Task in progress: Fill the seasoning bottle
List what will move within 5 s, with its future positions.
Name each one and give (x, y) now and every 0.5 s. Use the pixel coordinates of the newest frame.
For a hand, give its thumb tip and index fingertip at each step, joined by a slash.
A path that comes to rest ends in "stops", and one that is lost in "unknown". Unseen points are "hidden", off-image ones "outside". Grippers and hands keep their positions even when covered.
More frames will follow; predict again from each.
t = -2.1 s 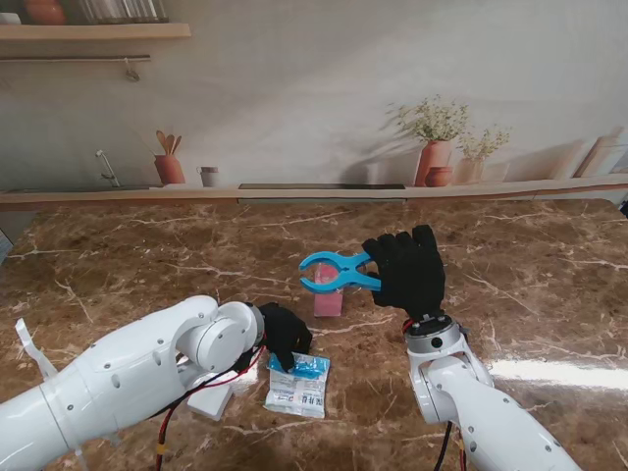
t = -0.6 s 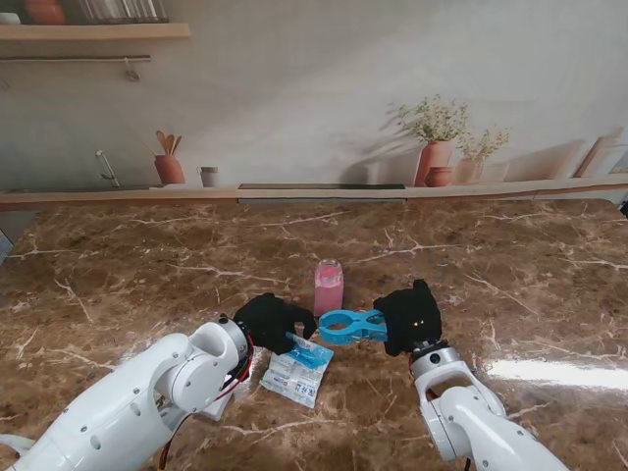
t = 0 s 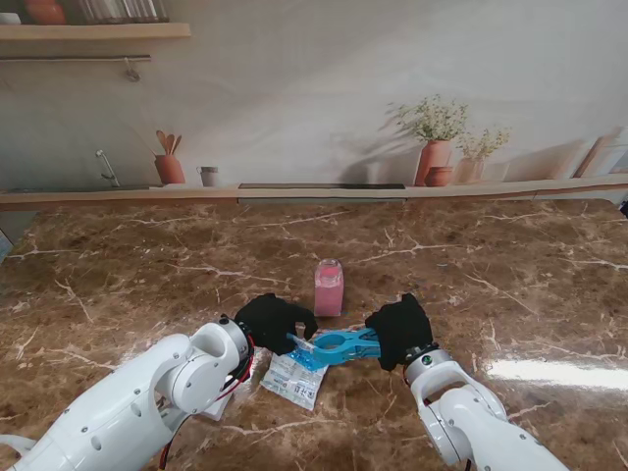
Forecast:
blue plastic clip: (347, 346) (341, 354) (340, 356) (336, 363) (330, 373) (326, 383) (326, 378) stops
white and blue seasoning packet: (296, 372) (293, 376) (296, 378) (292, 381) (286, 385) (278, 395) (274, 396) stops
left robot hand: (292, 349)/(308, 339) (294, 351)/(310, 340) (298, 353)/(314, 343) (297, 356)/(313, 346) (293, 359)/(308, 350) (287, 367)/(303, 359) (280, 367)/(296, 362) (279, 366)/(294, 360) (283, 357)/(292, 339) (281, 331)/(280, 308) (279, 314)/(274, 293)
right robot hand: (384, 365)/(367, 322) (376, 371)/(357, 331) (370, 376)/(354, 333) (358, 386)/(348, 342) (343, 398)/(341, 355) (338, 408)/(337, 367) (338, 395)/(334, 351) (354, 344)/(358, 299) (368, 309)/(372, 262) (363, 300)/(365, 251) (355, 294)/(355, 250)

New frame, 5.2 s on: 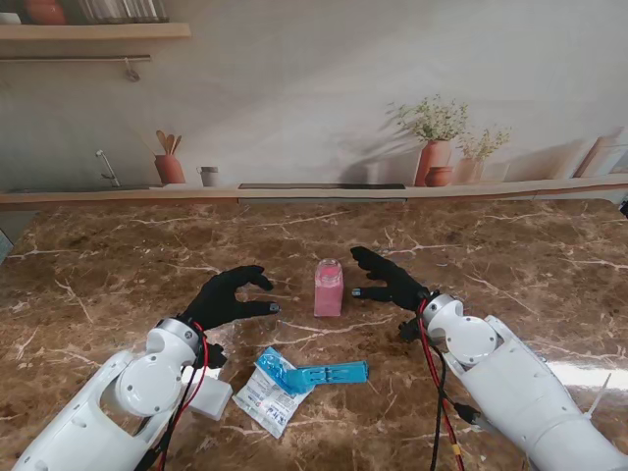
glass bottle of pink seasoning: (329, 288) (329, 288) (329, 288) (328, 289) (324, 294) (331, 294) (339, 292) (341, 292) (338, 294) stops
left robot hand: (279, 308)/(272, 288) (276, 306)/(267, 287) (272, 305)/(262, 287) (267, 306)/(259, 288) (266, 307)/(258, 289) stops
right robot hand: (352, 292)/(351, 250) (341, 298)/(336, 255) (331, 302)/(322, 259) (325, 304)/(314, 263) (319, 307)/(314, 266) (326, 307)/(319, 267) (337, 307)/(323, 266) (339, 307)/(320, 267) (335, 308)/(316, 279) (333, 311)/(315, 278) (332, 312)/(318, 281)

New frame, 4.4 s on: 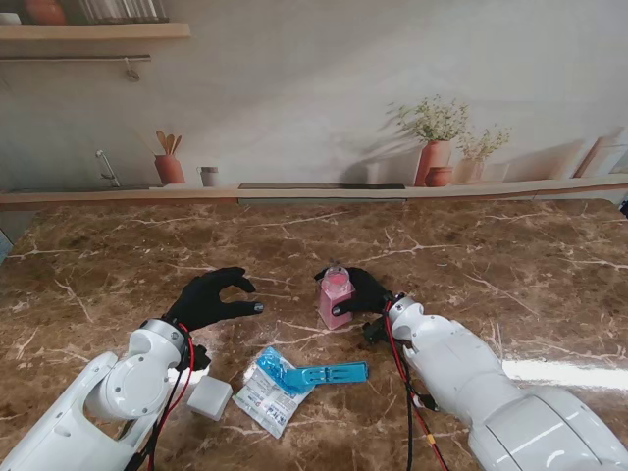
glass bottle of pink seasoning: (336, 298) (338, 297) (341, 295) (342, 294) (348, 293) (361, 283) (372, 279) (377, 279) (378, 279) (376, 280) (372, 280)
left robot hand: (263, 308)/(254, 291) (263, 307)/(255, 291) (264, 306)/(255, 291) (262, 304)/(254, 290) (261, 304)/(254, 291) (255, 310)/(249, 297) (240, 334)/(243, 313) (226, 376)/(243, 343) (210, 404)/(236, 364) (196, 425)/(226, 376) (201, 422)/(229, 378)
right robot hand: (333, 311)/(315, 278) (332, 312)/(318, 280) (331, 313)/(320, 283) (330, 315)/(321, 286) (331, 309)/(329, 284) (342, 300)/(344, 270) (352, 297)/(360, 260) (358, 298)/(366, 257) (358, 299)/(367, 259) (357, 300)/(364, 260) (353, 299)/(361, 258)

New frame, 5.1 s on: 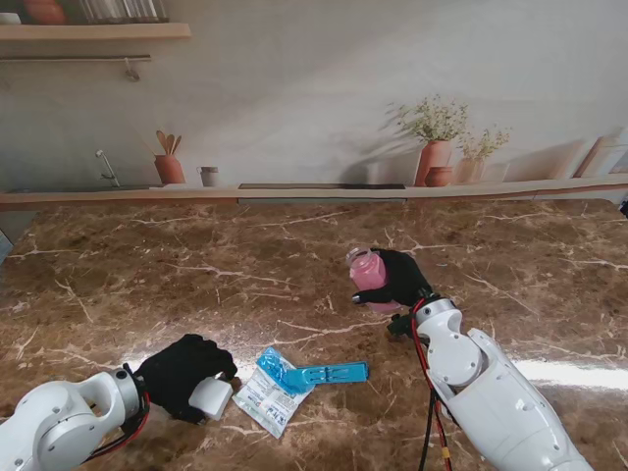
glass bottle of pink seasoning: (372, 280) (370, 279) (373, 278) (377, 278) (375, 278) (371, 281) (365, 282) (362, 282) stops
white square bottle cap: (210, 397) (221, 388) (221, 369) (228, 327) (277, 280) (326, 248) (343, 242) (346, 241) (346, 245) (346, 249) (346, 251)
left robot hand: (202, 421)/(230, 378) (210, 406)/(244, 382) (218, 387)/(247, 353) (229, 346)/(254, 311) (280, 299)/(301, 260) (331, 267)/(350, 226) (349, 260)/(366, 220) (352, 260)/(370, 219) (352, 263)/(371, 223) (351, 267)/(372, 228) (350, 268)/(373, 230)
right robot hand: (352, 298)/(360, 258) (350, 297)/(358, 257) (354, 297)/(362, 257) (358, 297)/(366, 256) (356, 298)/(364, 257) (351, 301)/(359, 258) (343, 303)/(354, 258) (341, 300)/(353, 257) stops

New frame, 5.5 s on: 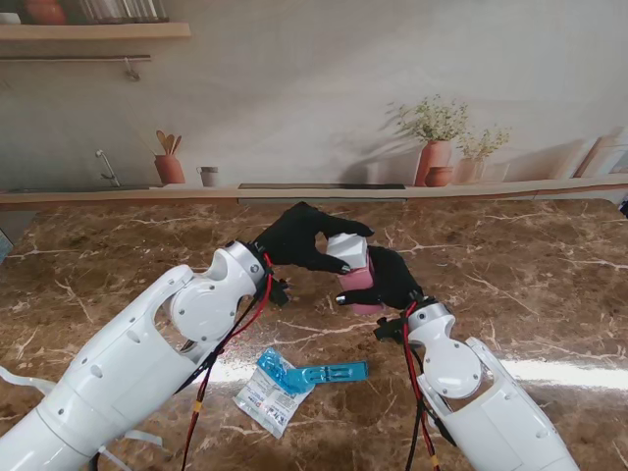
left robot hand: (349, 269)/(374, 234) (348, 266)/(377, 227) (344, 265)/(375, 225) (345, 266)/(375, 225) (347, 268)/(377, 225) (345, 270)/(376, 225) (349, 267)/(375, 223) (347, 269)/(377, 225) (338, 272)/(377, 226) (341, 267)/(367, 203) (351, 249)/(356, 194)

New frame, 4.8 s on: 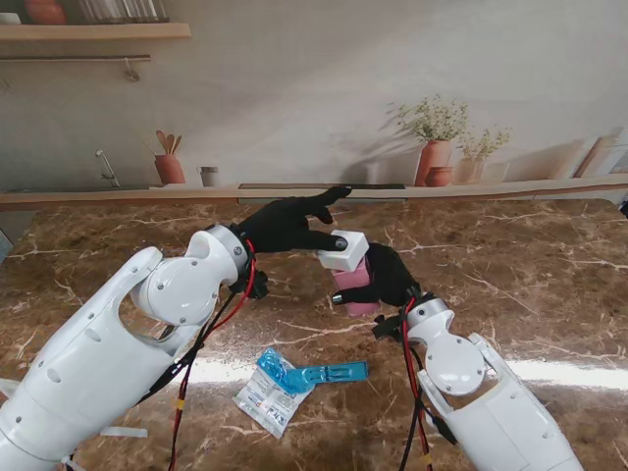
left robot hand: (346, 244)/(351, 189) (359, 258)/(364, 204) (352, 264)/(367, 199) (345, 265)/(375, 204) (346, 264)/(375, 205) (348, 267)/(370, 202) (346, 269)/(373, 209) (354, 269)/(369, 212) (361, 269)/(365, 216) (343, 272)/(370, 232) (344, 273)/(371, 212)

